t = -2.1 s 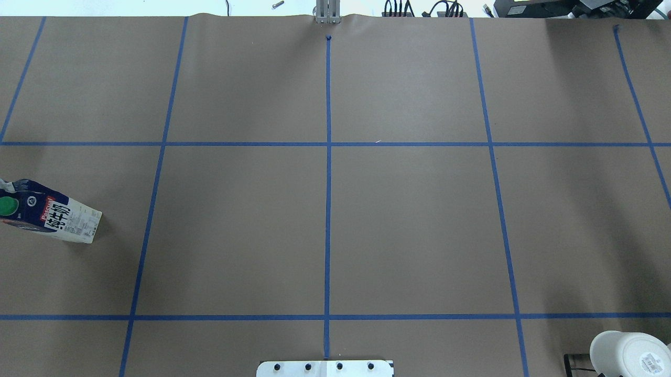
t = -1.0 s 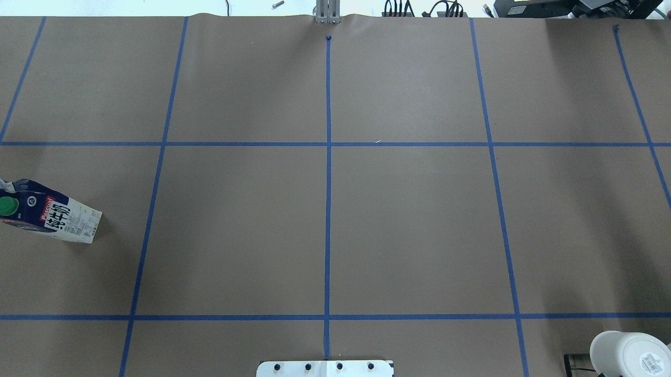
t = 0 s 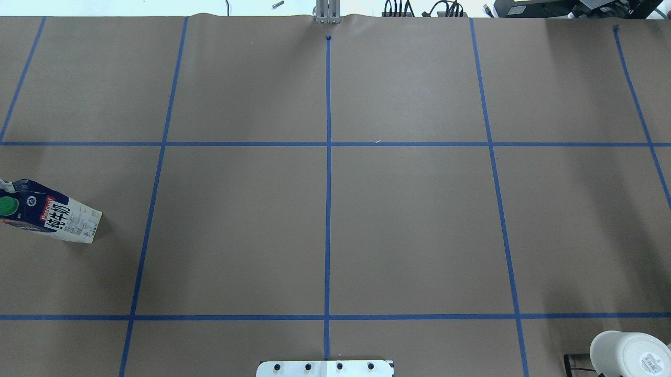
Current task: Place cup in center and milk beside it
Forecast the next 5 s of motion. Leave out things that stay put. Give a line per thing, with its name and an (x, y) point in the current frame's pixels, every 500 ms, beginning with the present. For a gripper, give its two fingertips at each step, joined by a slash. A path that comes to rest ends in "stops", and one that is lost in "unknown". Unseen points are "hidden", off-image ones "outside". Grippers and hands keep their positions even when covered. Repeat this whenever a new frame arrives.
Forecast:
white mug: hidden hidden hidden hidden hidden hidden hidden hidden hidden (457, 103) (402, 111)
robot's right gripper: outside outside outside outside outside outside outside outside (628, 88)/(630, 87) (459, 93)/(461, 92) (369, 109)/(371, 109)

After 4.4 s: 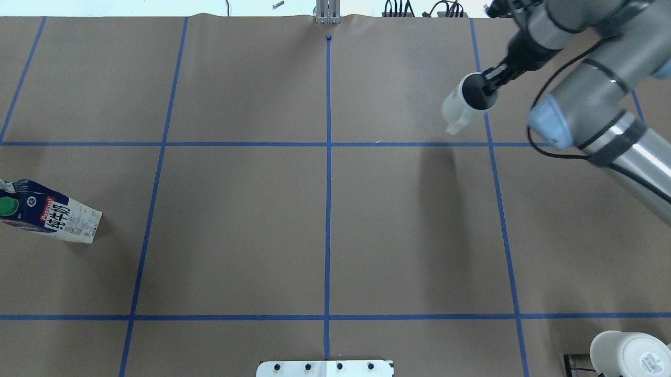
white mug: (469, 102) (413, 109) (357, 117) (326, 124) (329, 128) stops
robot's left gripper: outside outside outside outside outside outside outside outside outside/(4, 149) outside/(10, 161) outside/(14, 184)
robot's right gripper: (491, 87)/(492, 86) (378, 108)/(380, 107) (353, 114)/(355, 114) (344, 113)/(346, 113) (345, 119)/(348, 118) (334, 113)/(355, 108) (384, 84)/(420, 80) (535, 98)/(573, 96) outside outside outside

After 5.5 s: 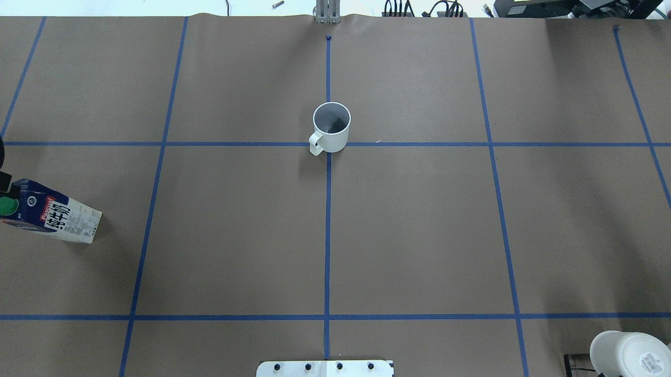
blue and white milk carton: (48, 212) (48, 212) (48, 212) (48, 212) (48, 212) (49, 210) (78, 180) (142, 135) (226, 96) (282, 84) (292, 92)
robot's left gripper: outside/(18, 194) outside/(32, 198) outside/(39, 195) outside/(45, 193) (6, 195)/(48, 196) (18, 196)/(47, 197) (38, 175)/(65, 175) (122, 95)/(152, 92) (227, 59)/(253, 54) (265, 66)/(290, 62) (280, 76)/(305, 71)

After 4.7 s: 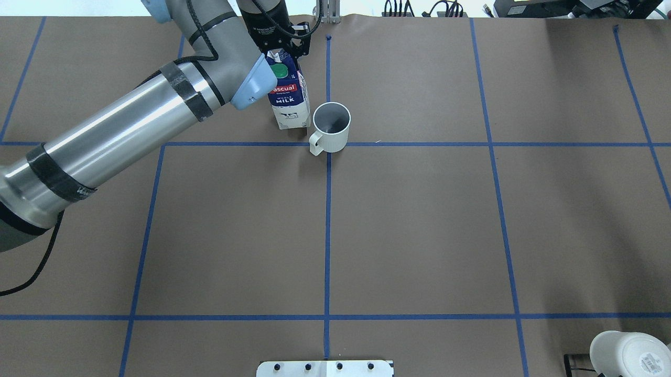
robot's left gripper: (272, 71)/(296, 67) (276, 75)/(309, 69) (248, 62)/(290, 53) (143, 79)/(189, 78) outside/(47, 108) outside outside outside outside outside outside

